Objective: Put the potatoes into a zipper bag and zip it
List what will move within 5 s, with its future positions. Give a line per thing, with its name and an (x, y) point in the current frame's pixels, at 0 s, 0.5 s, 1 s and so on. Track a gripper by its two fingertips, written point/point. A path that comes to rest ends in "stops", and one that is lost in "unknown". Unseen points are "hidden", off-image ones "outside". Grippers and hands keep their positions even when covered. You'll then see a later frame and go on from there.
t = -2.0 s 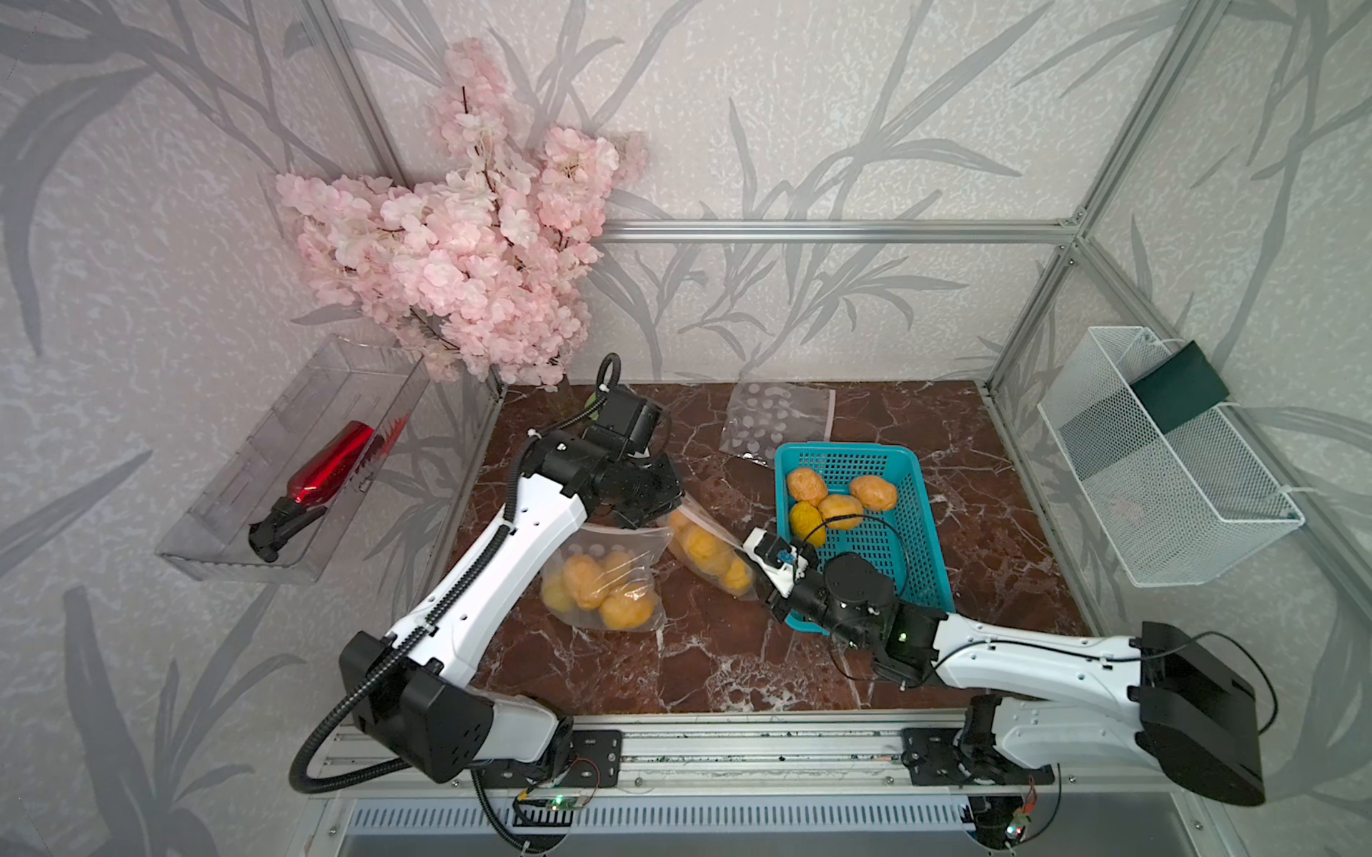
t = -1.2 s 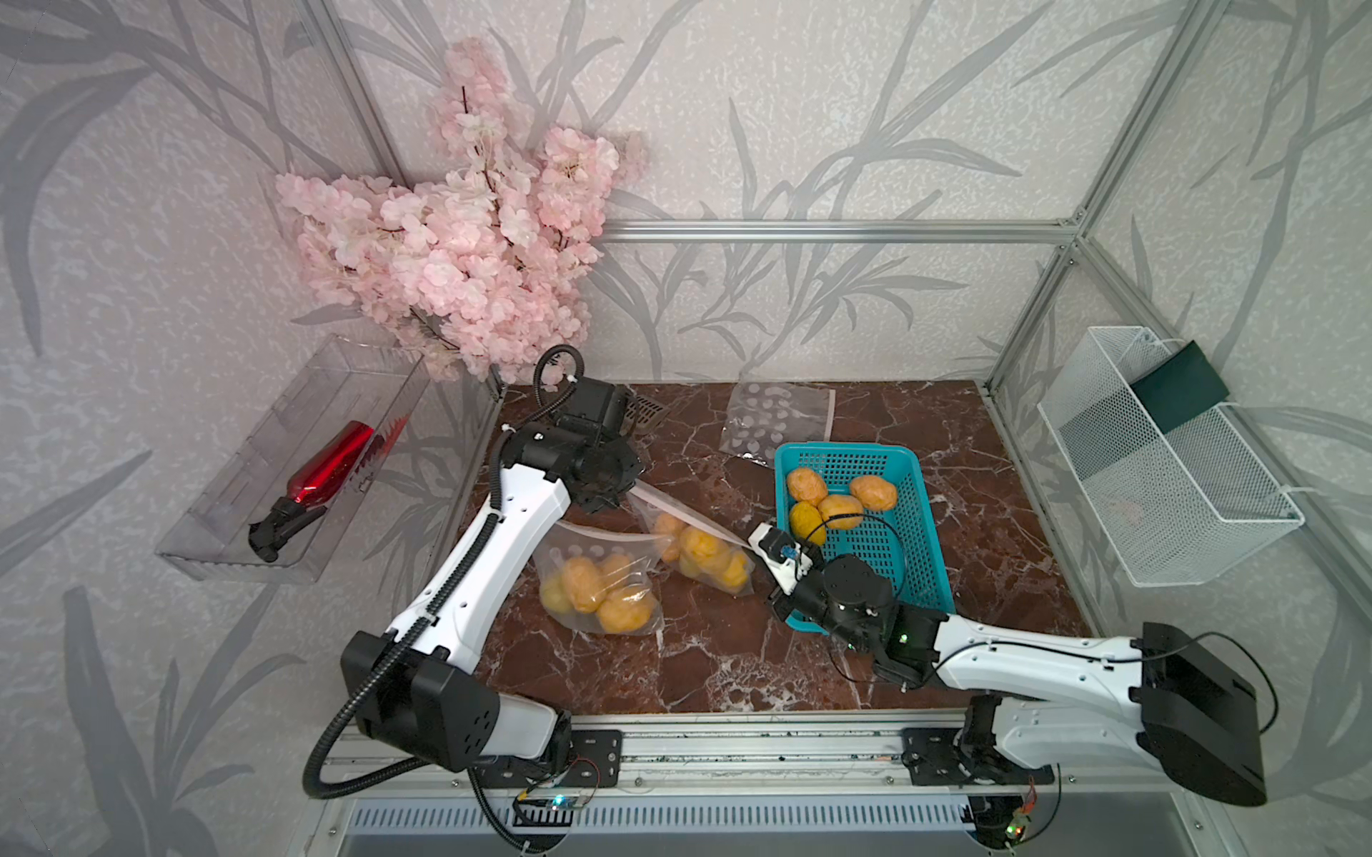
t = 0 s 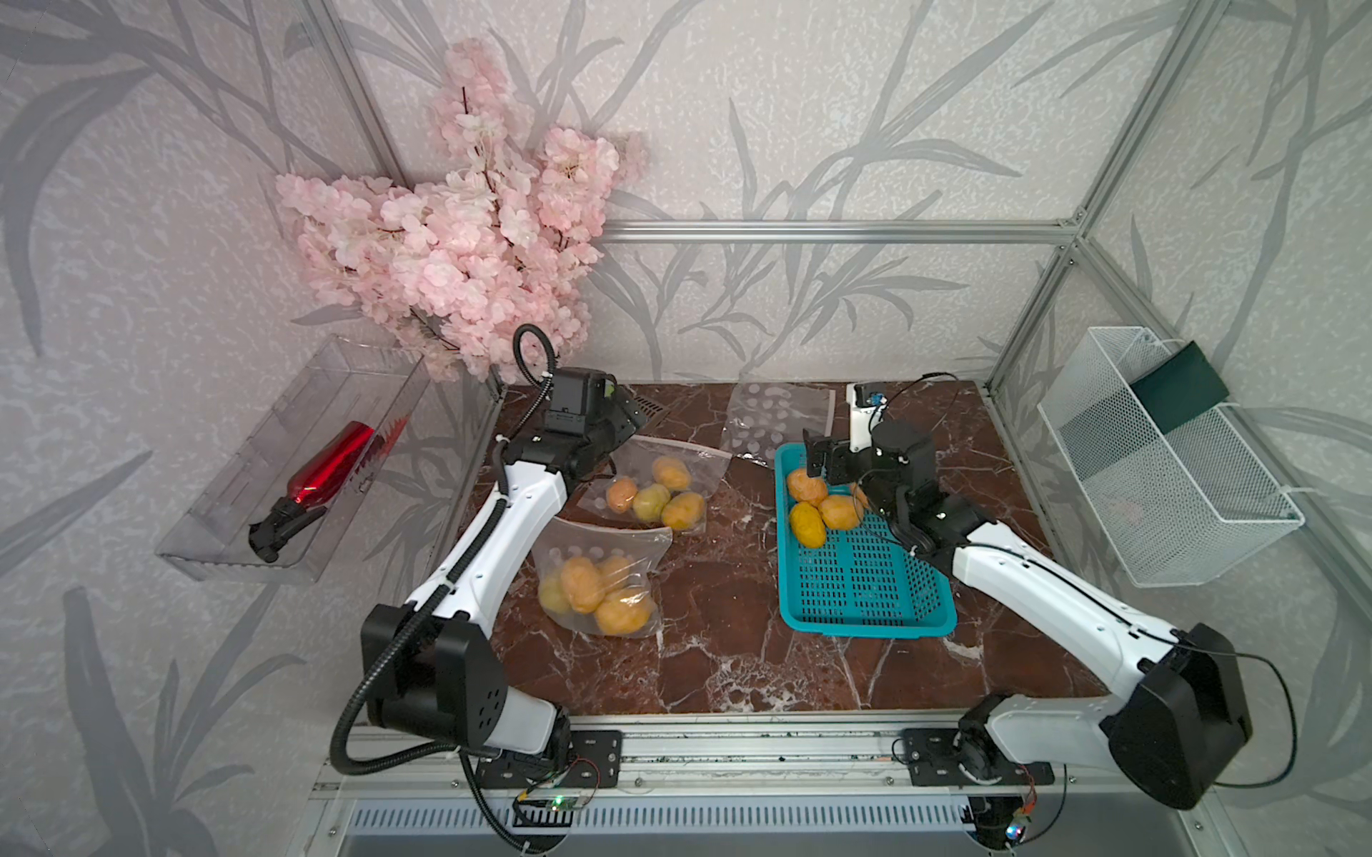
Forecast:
dotted clear zipper bag: (776, 422) (776, 422) (776, 422) (782, 421) (792, 415) (801, 406) (815, 440) (794, 470) (760, 498) (750, 506) (750, 506)
robot's left gripper: (598, 440)/(636, 407) (721, 451)/(749, 423) (742, 461)/(768, 430) (754, 457)/(773, 434) (768, 444)/(768, 444) (779, 376)/(780, 376) (807, 368)/(808, 368) (718, 504)/(720, 504) (708, 524)/(709, 524) stops
robot's right gripper: (806, 430)/(863, 422) (819, 441)/(875, 431) (813, 446)/(867, 434) (812, 443)/(866, 430) (810, 445)/(863, 431) (825, 435)/(877, 428) (877, 418)/(922, 431) (854, 465)/(889, 475) (824, 524)/(850, 536) (794, 513)/(804, 522) (803, 505)/(816, 513)

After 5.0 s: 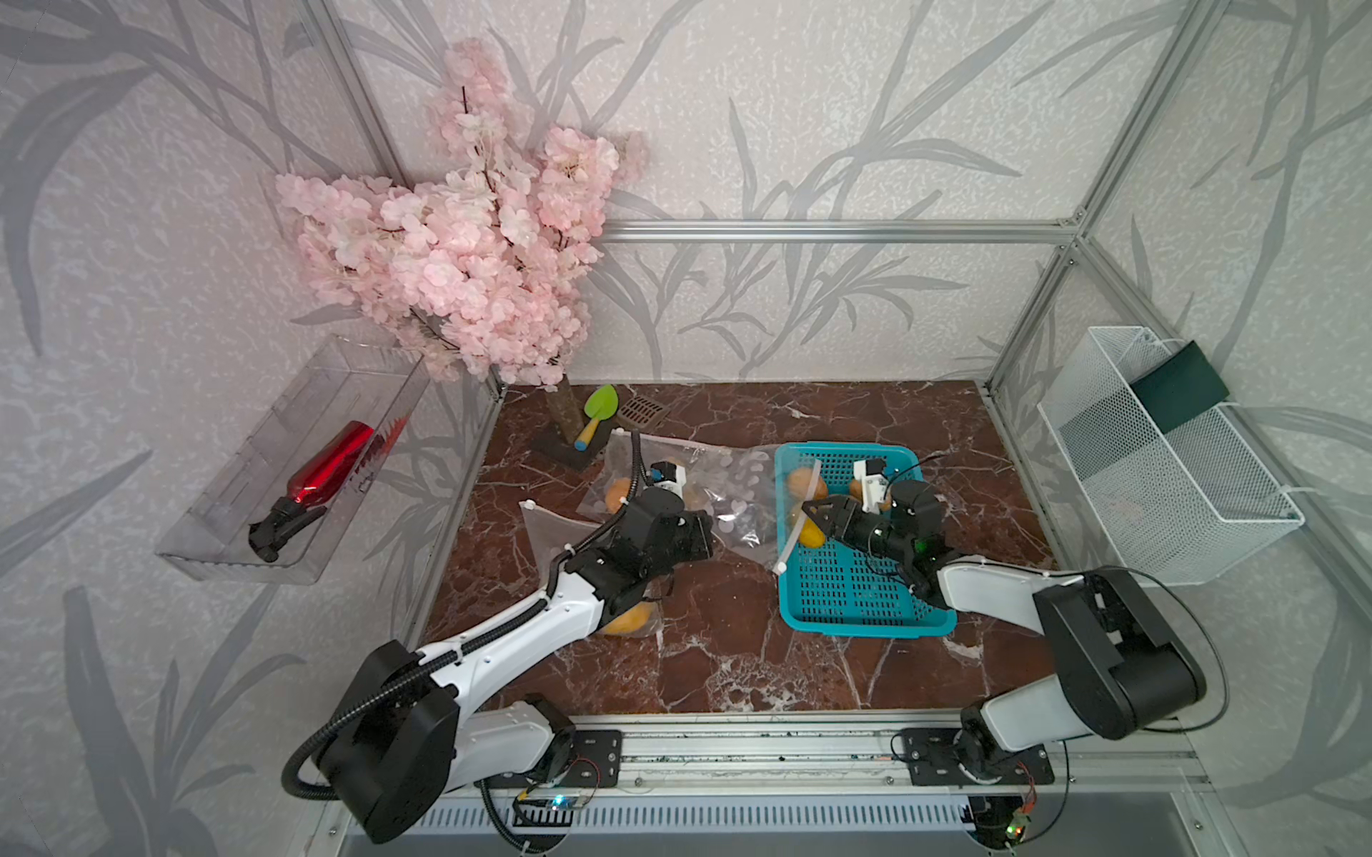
dotted clear zipper bag: (750, 506) (750, 506) (750, 505) (748, 503) (748, 503) (748, 503) (748, 502) (736, 499) (719, 501) (716, 518) (714, 536)
robot's left gripper: (710, 521)/(711, 521) (710, 521)/(711, 521) (710, 522)/(711, 522) (709, 523)/(711, 523) (710, 523)/(711, 523) (710, 523)/(711, 523) (711, 523)/(712, 522) (708, 525)/(711, 525) (652, 508)/(689, 506) (699, 477)/(731, 478) (736, 468)/(759, 467)
robot's right gripper: (803, 506)/(815, 514) (802, 506)/(813, 513) (800, 502)/(809, 508) (798, 496)/(804, 500) (801, 496)/(810, 502) (797, 495)/(806, 501) (795, 493)/(803, 498) (789, 483)/(790, 484) (771, 480)/(772, 480) (752, 495)/(753, 495) (739, 507)/(741, 506)

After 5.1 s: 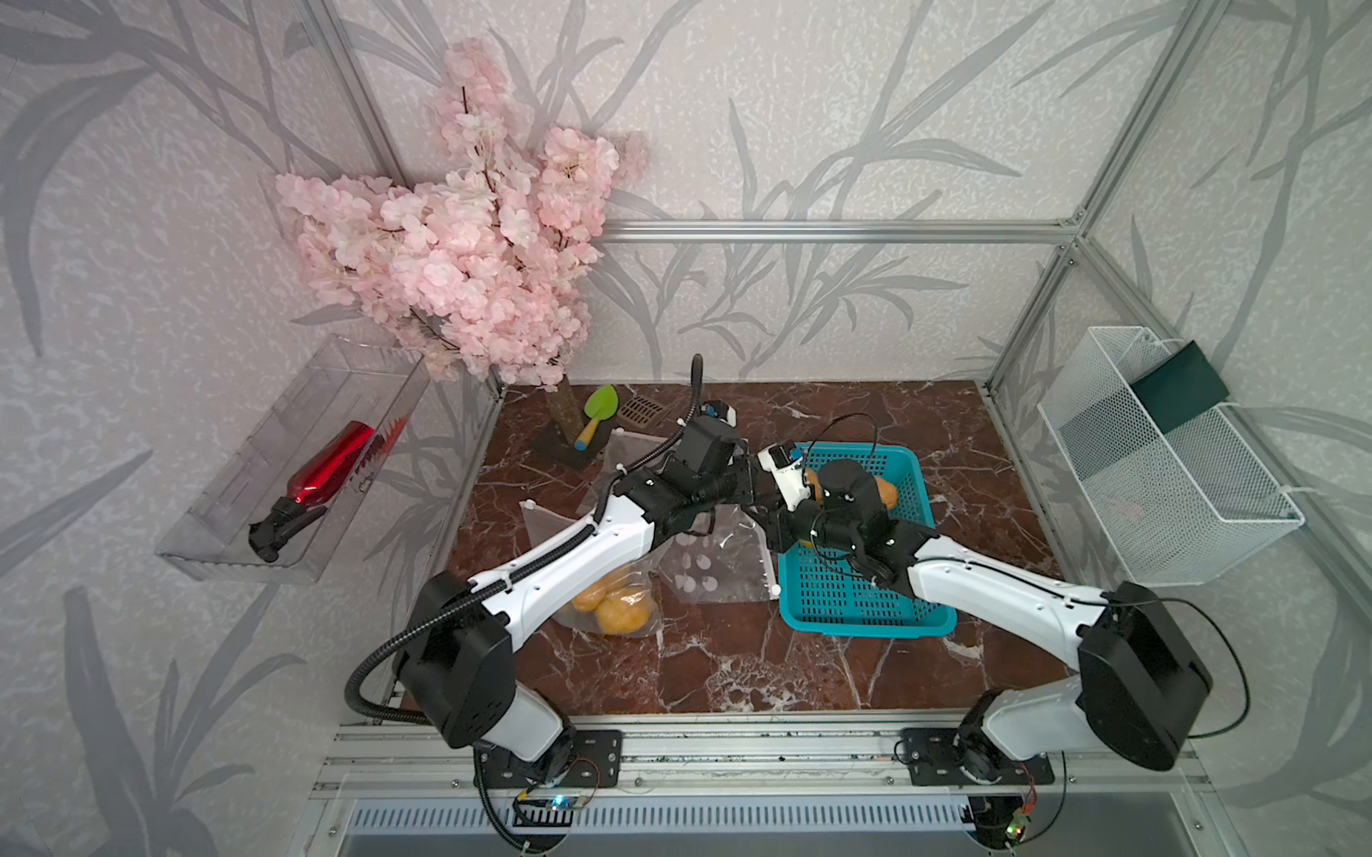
dotted clear zipper bag: (714, 540) (708, 540) (703, 539) (698, 535) (693, 529) (691, 527) (694, 524) (699, 516) (704, 507) stops
robot's left gripper: (738, 471)/(759, 470) (750, 473)/(752, 473) (747, 475)/(748, 475) (746, 475)/(747, 475) (742, 475)/(744, 475) (741, 471)/(743, 471) (743, 472)/(746, 472) (722, 487)/(742, 489) (728, 501)/(753, 504) stops
robot's right gripper: (740, 506)/(742, 505) (743, 510)/(747, 507) (750, 509)/(768, 497) (739, 522)/(754, 513) (734, 521)/(748, 512) (725, 516)/(737, 508) (728, 513)/(729, 512) (739, 503)/(740, 503) stops

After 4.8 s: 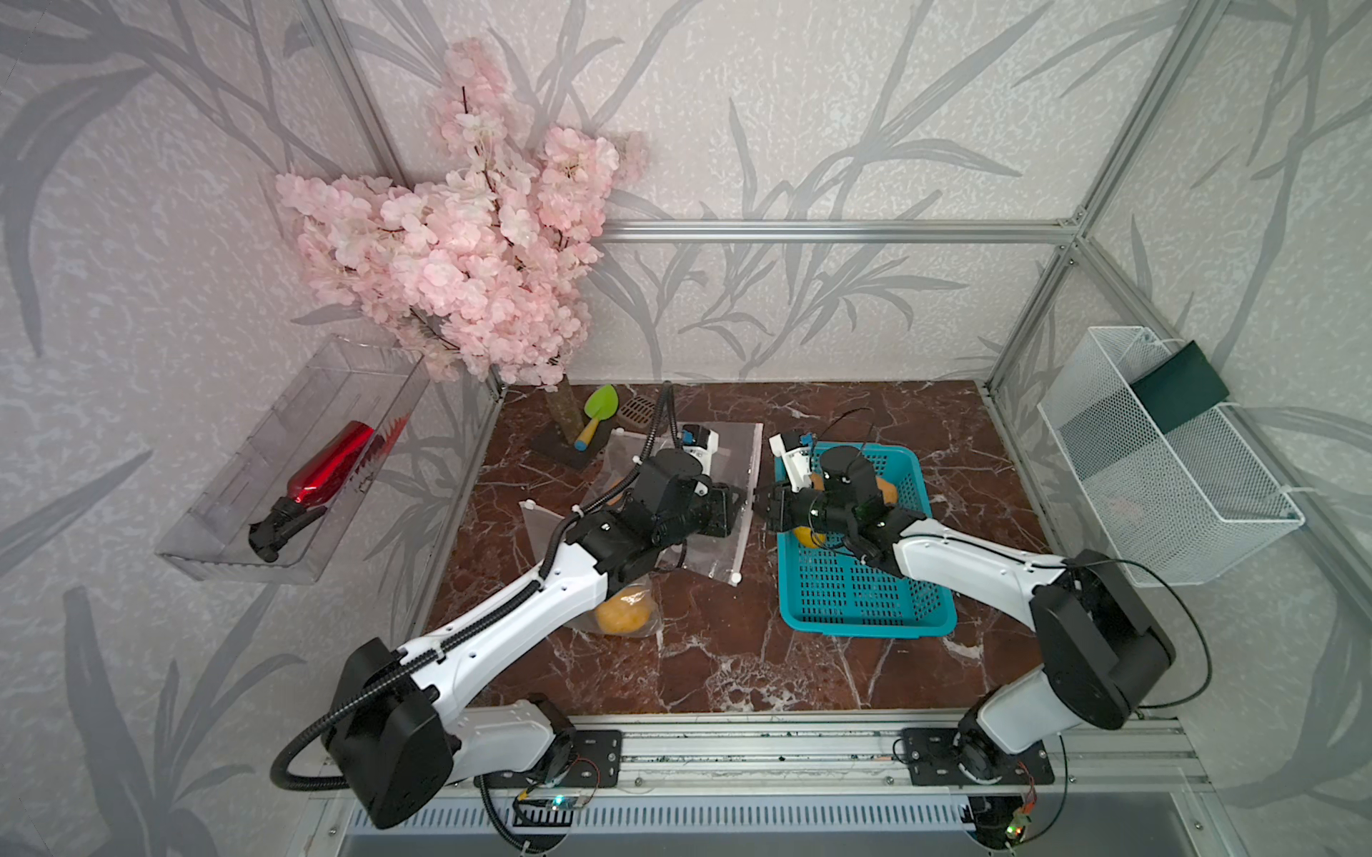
robot's left gripper: (724, 493)/(744, 495) (735, 503)/(758, 506) (739, 497)/(740, 497) (725, 481)/(727, 481) (705, 475)/(706, 475) (708, 475)/(710, 475) (722, 476)/(724, 477) (729, 472)/(731, 472) (734, 475)/(736, 475) stops
robot's right gripper: (741, 498)/(742, 497) (740, 502)/(742, 502) (743, 499)/(745, 499) (764, 499)/(766, 499) (785, 510)/(787, 509) (776, 521)/(785, 517) (764, 523)/(800, 505) (797, 531)/(840, 517) (788, 548)/(829, 541) (786, 532)/(816, 527) (801, 519)/(826, 515)

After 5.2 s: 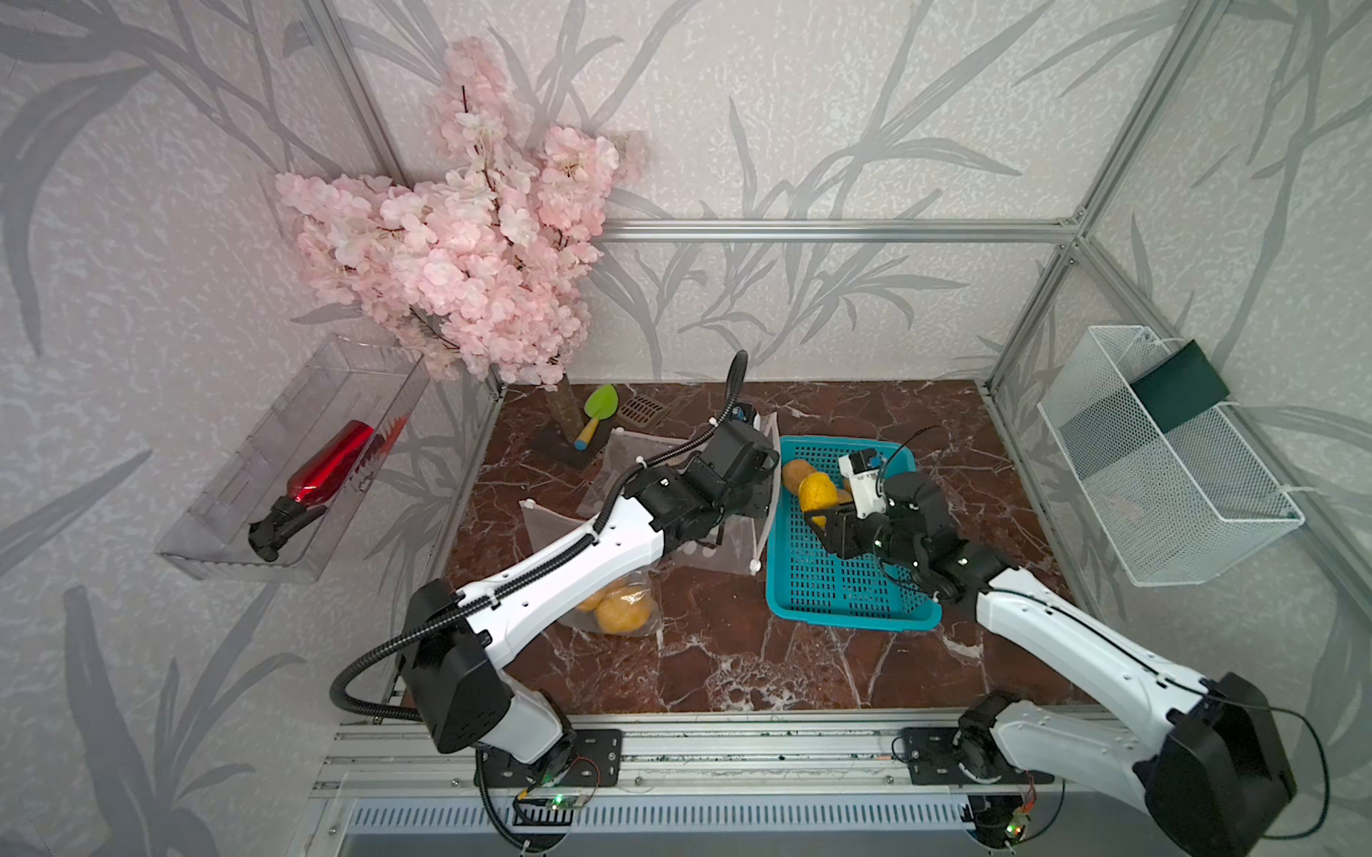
yellow potato: (817, 499) (802, 501) (795, 493) (792, 484) (784, 481) (760, 499) (735, 512) (718, 516) stops
robot's left gripper: (754, 479)/(756, 480) (765, 478)/(767, 478) (769, 480)/(770, 480) (779, 483)/(780, 483) (768, 474)/(770, 474) (754, 472)/(755, 472) (733, 465)/(734, 465) stops
robot's right gripper: (805, 517)/(828, 512) (791, 520)/(809, 512) (777, 512)/(795, 506) (778, 499)/(800, 492) (767, 508)/(797, 499) (755, 515)/(790, 500) (783, 516)/(823, 500) (809, 515)/(854, 517) (796, 507)/(837, 511) (809, 514)/(838, 517) (814, 505)/(845, 502)

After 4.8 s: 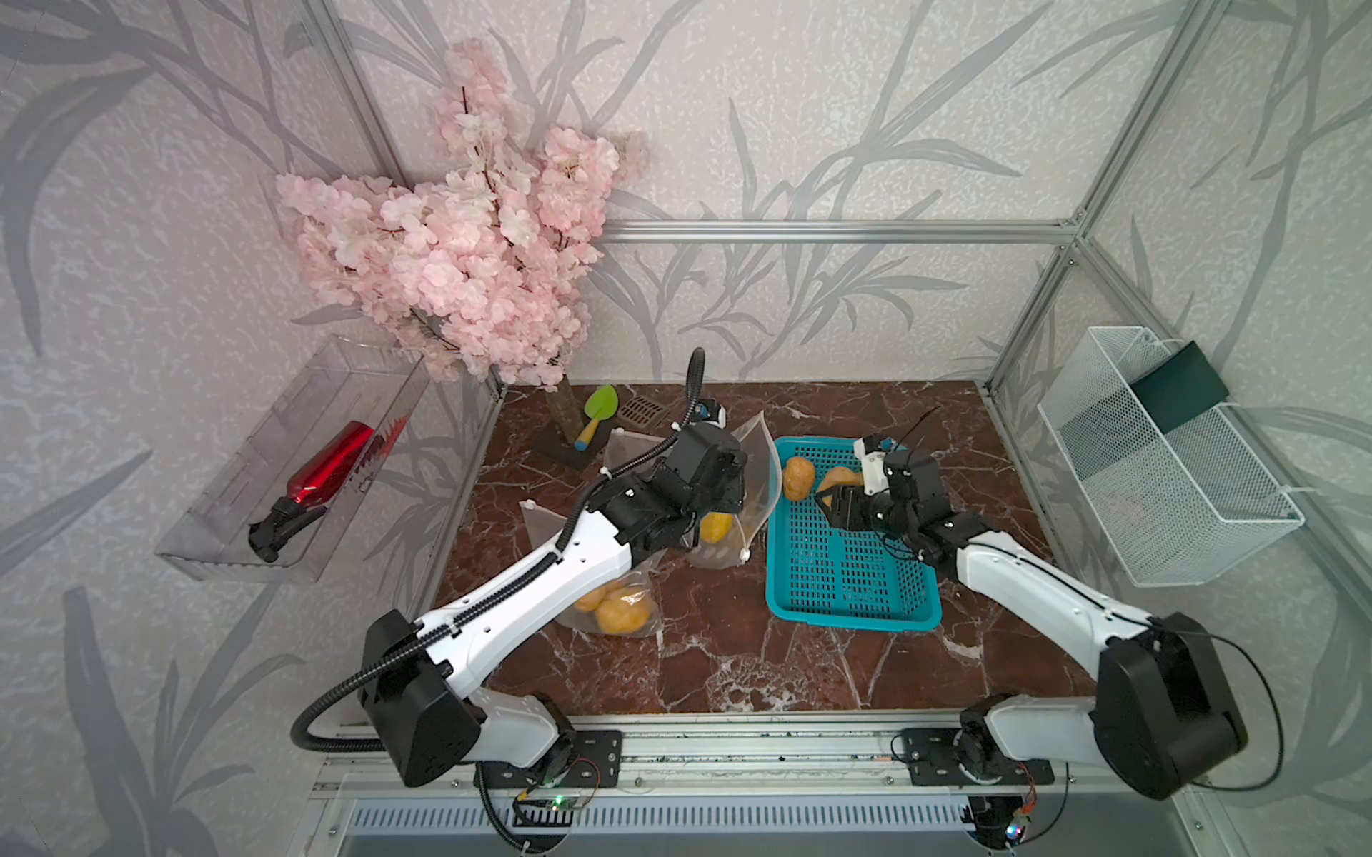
oval orange potato: (838, 486) (816, 500) (780, 503) (761, 498) (744, 503) stops
round orange potato: (798, 478) (798, 478) (798, 478) hidden (798, 478) (798, 478) (798, 478) (801, 477) (806, 476) (839, 479) (827, 499)
robot's right gripper: (816, 498)/(847, 499) (795, 520)/(825, 506) (757, 524)/(783, 504) (739, 519)/(773, 500) (756, 504)/(801, 482) (812, 483)/(859, 478) (781, 477)/(825, 477) (783, 484)/(818, 483) (788, 483)/(810, 482) (826, 485)/(851, 483) (818, 505)/(843, 494)

